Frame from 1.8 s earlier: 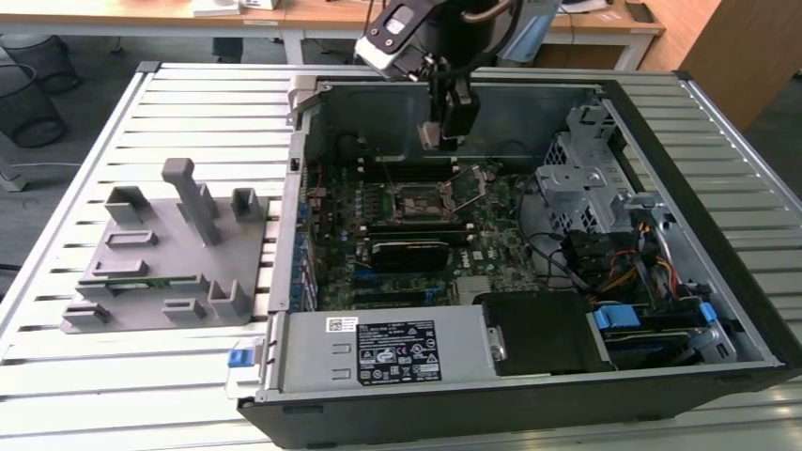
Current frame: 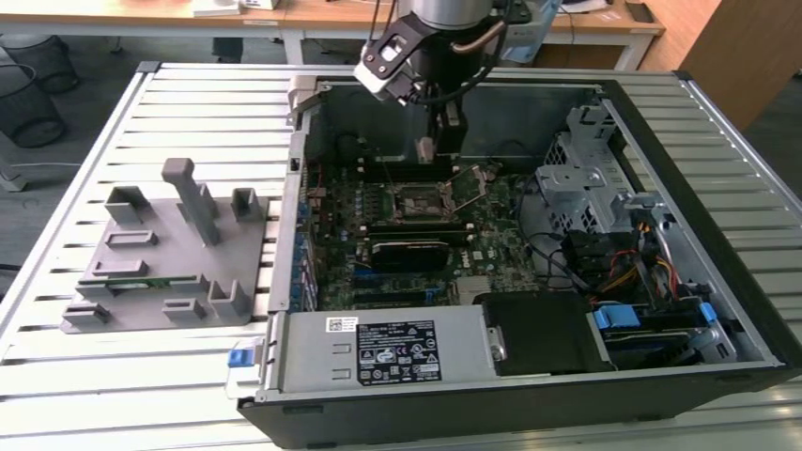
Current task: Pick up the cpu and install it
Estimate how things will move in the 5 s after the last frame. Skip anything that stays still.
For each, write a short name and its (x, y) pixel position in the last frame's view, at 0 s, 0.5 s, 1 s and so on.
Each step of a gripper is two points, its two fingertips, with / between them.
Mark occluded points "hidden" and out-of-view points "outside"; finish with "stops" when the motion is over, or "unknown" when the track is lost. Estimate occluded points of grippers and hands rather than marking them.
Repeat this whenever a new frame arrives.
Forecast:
silver square CPU: (430, 149) (429, 153) (427, 157) (426, 160) (425, 164) (424, 166) (424, 168) (424, 171) (424, 175) (423, 179) (422, 183)
gripper: (439, 168)/(435, 144) (435, 171)/(431, 147) (433, 175)/(429, 151) (433, 179)/(428, 155) (432, 183)/(428, 159) (431, 187)/(427, 163) (431, 189)/(426, 165) (430, 190)/(426, 167) (429, 194)/(425, 171) (429, 198)/(425, 175) (427, 202)/(423, 178)

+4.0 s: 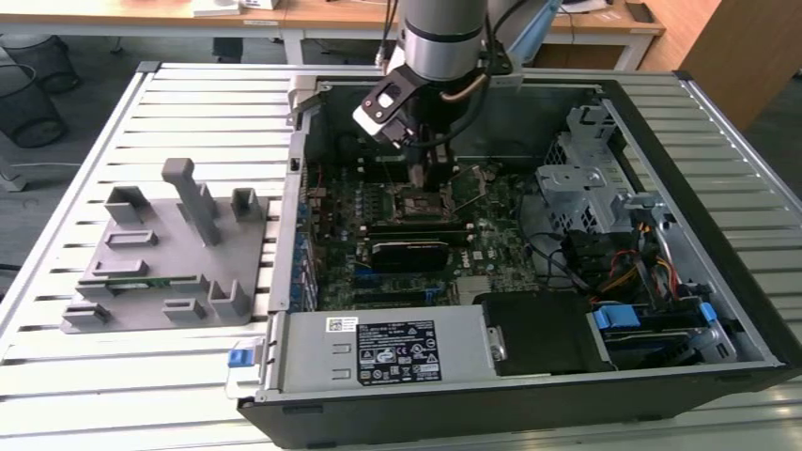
silver square CPU: (424, 175) (423, 179) (422, 183) (422, 186) (421, 188) (421, 191) (421, 193) stops
gripper: (429, 194)/(425, 171) (429, 198)/(425, 175) (427, 202)/(423, 178) (426, 204)/(422, 181) (425, 206)/(421, 183) (424, 208)/(421, 185) (424, 210)/(421, 187) (424, 213)/(421, 190) stops

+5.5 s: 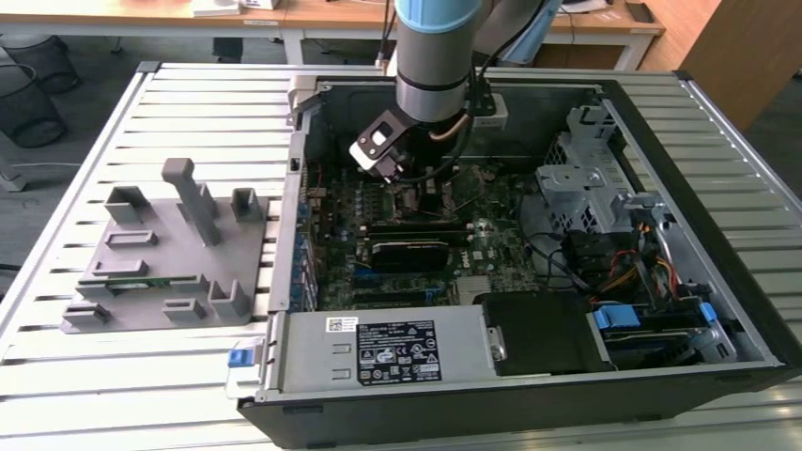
gripper: (422, 218)/(419, 195) (422, 218)/(419, 195) (422, 218)/(419, 195) (422, 219)/(419, 194) (422, 220)/(419, 193) (422, 218)/(419, 191) (422, 210)/(420, 192) (422, 202)/(421, 196) stops

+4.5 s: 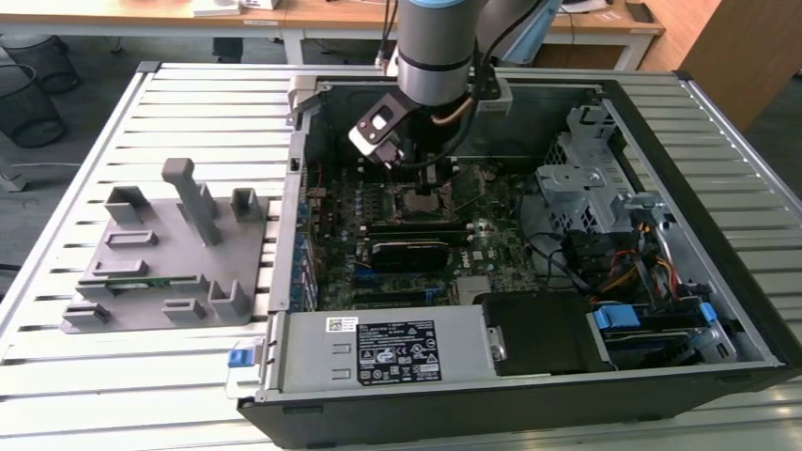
gripper: (422, 197)/(422, 197) (422, 196)/(422, 196) (422, 195)/(422, 194) (422, 193)/(422, 193) (423, 191)/(423, 191) (423, 188)/(423, 188) (424, 183)/(424, 183) (424, 181)/(424, 180) (425, 183)/(425, 183) (430, 184)/(430, 184) (433, 184)/(433, 183)

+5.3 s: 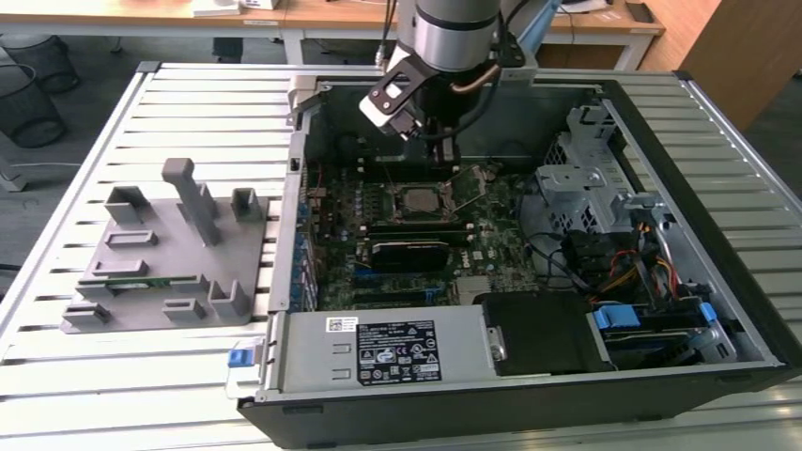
gripper: (433, 180)/(433, 180) (436, 179)/(436, 179) (442, 179)/(442, 179) (447, 179)/(447, 179) (448, 178)/(448, 178) (450, 178)/(450, 178) (456, 178)/(456, 178) (461, 178)/(461, 178) (465, 178)/(465, 178) (469, 178)/(469, 178) (475, 178)/(475, 178)

